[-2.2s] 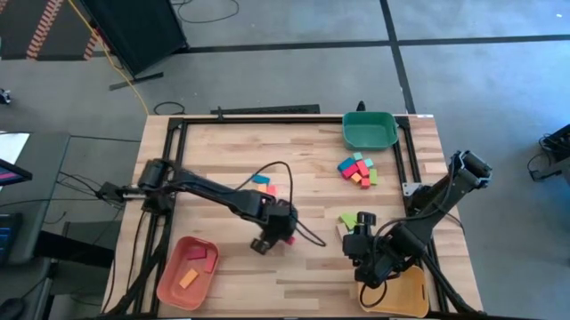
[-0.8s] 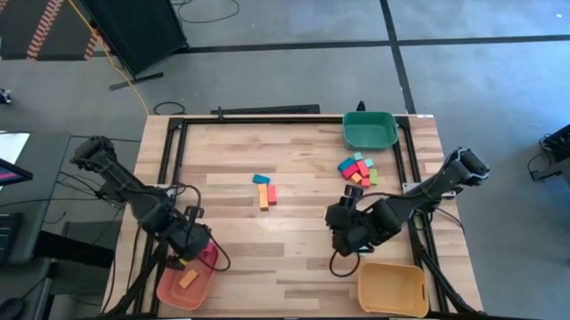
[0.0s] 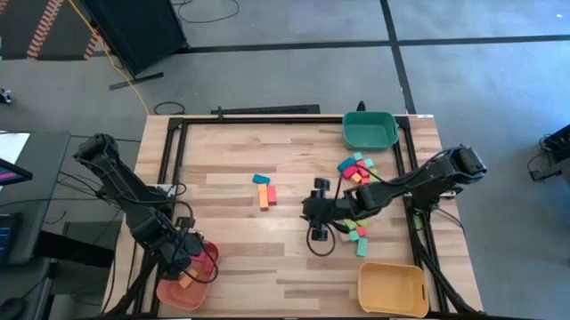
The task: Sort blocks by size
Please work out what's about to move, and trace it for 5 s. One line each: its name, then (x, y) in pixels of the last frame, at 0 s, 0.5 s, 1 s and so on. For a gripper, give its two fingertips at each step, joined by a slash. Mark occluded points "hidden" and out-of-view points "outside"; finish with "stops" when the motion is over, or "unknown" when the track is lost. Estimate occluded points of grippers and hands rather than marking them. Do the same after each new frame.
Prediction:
red rectangular block: (272, 195) (272, 195) hidden (273, 199) hidden hidden (288, 197) (287, 195) hidden hidden hidden
robot's left gripper: (191, 251)/(188, 260) (193, 246)/(190, 259) (195, 242)/(192, 258) (196, 241)/(193, 256) (197, 241)/(193, 256) (198, 240)/(194, 255) (198, 240)/(195, 255) (198, 240)/(195, 255) (199, 240)/(195, 255) (200, 240)/(196, 256) (206, 237)/(202, 253)
robot's right gripper: (300, 216)/(301, 202) (279, 215)/(278, 201) (271, 205)/(269, 190) (271, 206)/(270, 190) (282, 214)/(280, 199) (293, 220)/(291, 204) (280, 208)/(289, 197) (281, 204)/(293, 195) (284, 208)/(295, 198) (289, 209)/(297, 199) (296, 216)/(300, 208)

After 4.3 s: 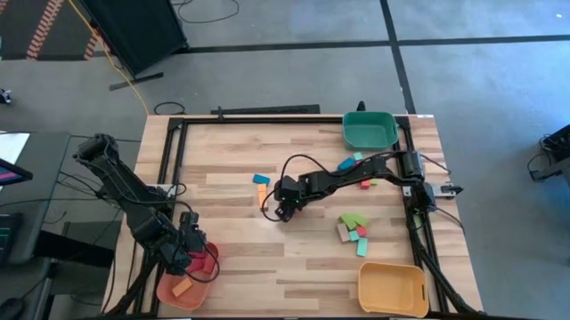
red rectangular block: hidden hidden hidden hidden (364, 271) (379, 280) (385, 287) (383, 285) (385, 284) (388, 284) hidden
robot's left gripper: (199, 240)/(196, 256) (201, 239)/(197, 254) (218, 235)/(213, 250) (238, 225)/(233, 240) (255, 205)/(250, 219) (265, 199)/(257, 210) (266, 195)/(260, 202) (265, 197)/(259, 203) (265, 198)/(259, 204) (264, 200)/(260, 205) (272, 209)/(267, 214)
robot's right gripper: (287, 209)/(297, 198) (291, 210)/(296, 203) (307, 223)/(310, 214) (338, 250)/(340, 240) (365, 275)/(367, 264) (382, 290)/(386, 280) (388, 300)/(393, 291) (386, 295)/(392, 287) (383, 294)/(390, 285) (383, 297)/(392, 286) (381, 287)/(390, 275)

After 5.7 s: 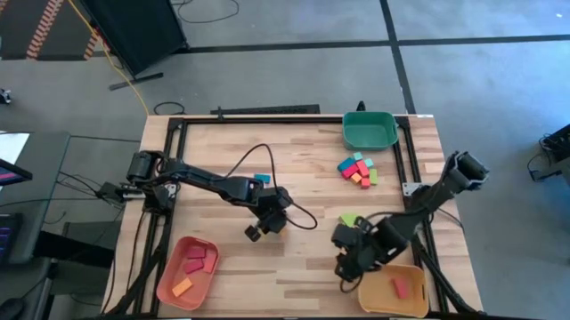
orange rectangular block: hidden (282, 237) (281, 239) (279, 238) hidden hidden hidden hidden hidden (381, 270) hidden
robot's left gripper: (284, 226)/(278, 232) (286, 217)/(278, 227) (259, 193)/(253, 204) (235, 183)/(232, 196) (232, 185)/(229, 197) (232, 186)/(230, 199) (236, 187)/(234, 200) (242, 191)/(240, 204) (250, 192)/(247, 204) (260, 195)/(258, 207) (266, 187)/(265, 199)
robot's right gripper: (337, 259)/(343, 245) (323, 251)/(329, 237) (299, 255)/(303, 241) (282, 244)/(288, 232) (271, 243)/(279, 232) (274, 239)/(281, 229) (288, 238)/(292, 229) (319, 245)/(323, 235) (364, 269)/(369, 259) (389, 284)/(396, 274) (387, 293)/(392, 283)

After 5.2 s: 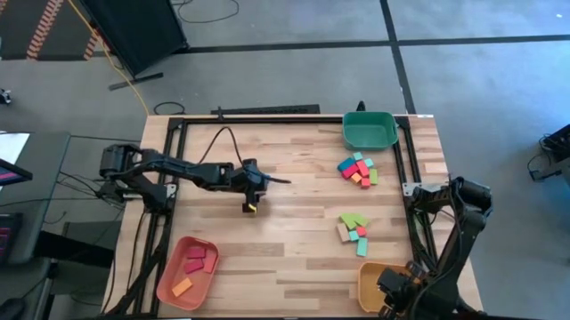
small orange cube: hidden (261, 189) (263, 195) (267, 205) (268, 211) (268, 211) (266, 211) (266, 212) (266, 213) (266, 214) hidden
robot's left gripper: (265, 181)/(265, 193) (261, 182)/(262, 194) (265, 191)/(265, 197) (270, 202)/(269, 210) (270, 208)/(268, 215) (270, 207)/(268, 216) (268, 203)/(265, 213) (246, 187)/(245, 199) (236, 193)/(235, 204) stops
robot's right gripper: (388, 295)/(393, 286) (388, 296)/(396, 284) (392, 291)/(401, 278) (359, 268)/(367, 254) (322, 243)/(329, 228) (310, 233)/(317, 220) (290, 228)/(296, 215) (275, 221)/(279, 208) (268, 216)/(272, 204) stops

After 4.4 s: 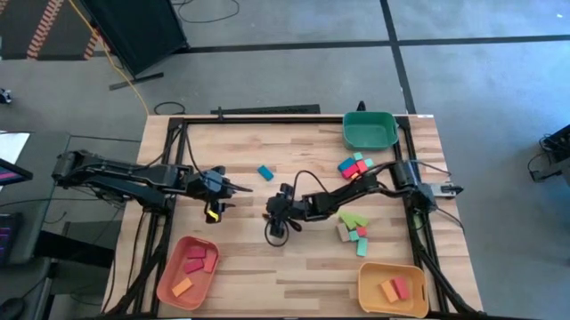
small orange cube: (266, 214) hidden hidden hidden hidden hidden (360, 142) (360, 142) hidden (360, 142) (360, 142)
robot's left gripper: (236, 194)/(235, 205) (237, 194)/(236, 205) (240, 195)/(238, 207) (243, 200)/(241, 212) (245, 207)/(242, 218) (246, 206)/(244, 218) (248, 209)/(246, 220) stops
robot's right gripper: (264, 216)/(267, 203) (265, 214)/(267, 206) (280, 189)/(285, 181) (322, 145)/(329, 139) (355, 131)/(363, 127) (357, 133)/(365, 130) (352, 134)/(364, 130) (338, 132)/(350, 127) (307, 138)/(317, 131) (281, 160)/(290, 152) (266, 171)/(274, 162)

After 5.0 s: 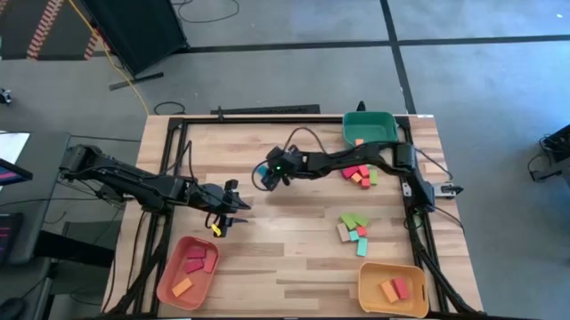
blue rectangular block: (265, 172) (265, 172) hidden (259, 173) (260, 175) hidden hidden (266, 220) (259, 225) (257, 227) (249, 237)
robot's left gripper: (250, 209)/(248, 221) (250, 209)/(248, 221) (250, 209)/(248, 221) (250, 209)/(248, 221) (250, 209)/(248, 221) (250, 209)/(247, 221) (244, 220)/(240, 231) (240, 225)/(235, 237) (247, 222)/(242, 234) (241, 219)/(238, 231) (235, 214)/(233, 225)
robot's right gripper: (266, 171)/(274, 162) (264, 175)/(272, 166) (265, 180)/(272, 171) (267, 180)/(269, 176) (269, 184)/(271, 180) (275, 188)/(277, 185) (280, 200)/(282, 196) (278, 218)/(279, 213) (267, 228)/(268, 224) (265, 231)/(266, 226) (260, 240)/(260, 236)

